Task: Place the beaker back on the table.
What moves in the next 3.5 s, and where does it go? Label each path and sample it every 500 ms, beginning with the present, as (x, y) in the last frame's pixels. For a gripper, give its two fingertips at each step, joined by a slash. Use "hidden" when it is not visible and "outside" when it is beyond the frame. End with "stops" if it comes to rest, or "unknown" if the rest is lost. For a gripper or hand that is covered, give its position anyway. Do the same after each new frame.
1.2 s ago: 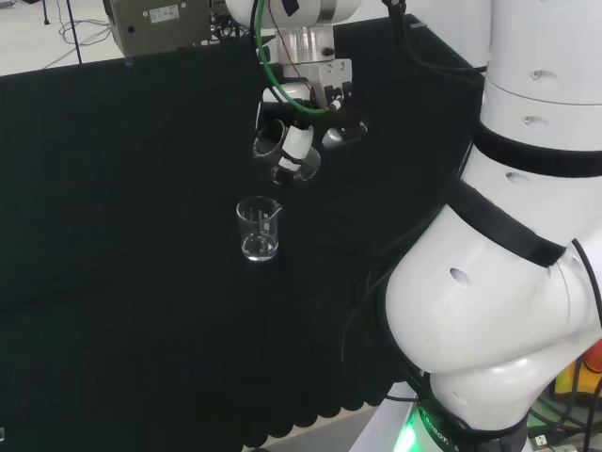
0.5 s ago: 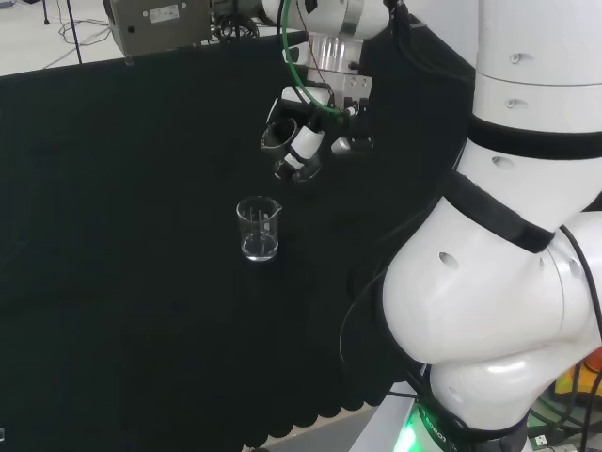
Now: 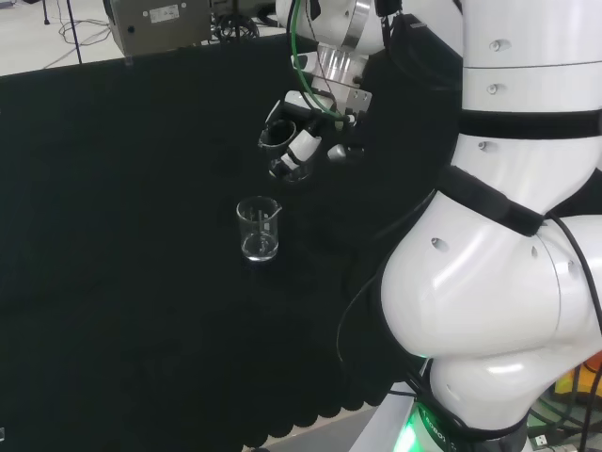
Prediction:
clear glass beaker: (286, 152) (276, 155) (275, 161) stops
robot gripper: (276, 170)/(264, 138) (268, 173)/(255, 144) (266, 178)/(255, 150) (269, 179)/(259, 152) (272, 180)/(261, 152) (272, 175)/(260, 143) (270, 168)/(256, 127) (269, 162)/(252, 114)

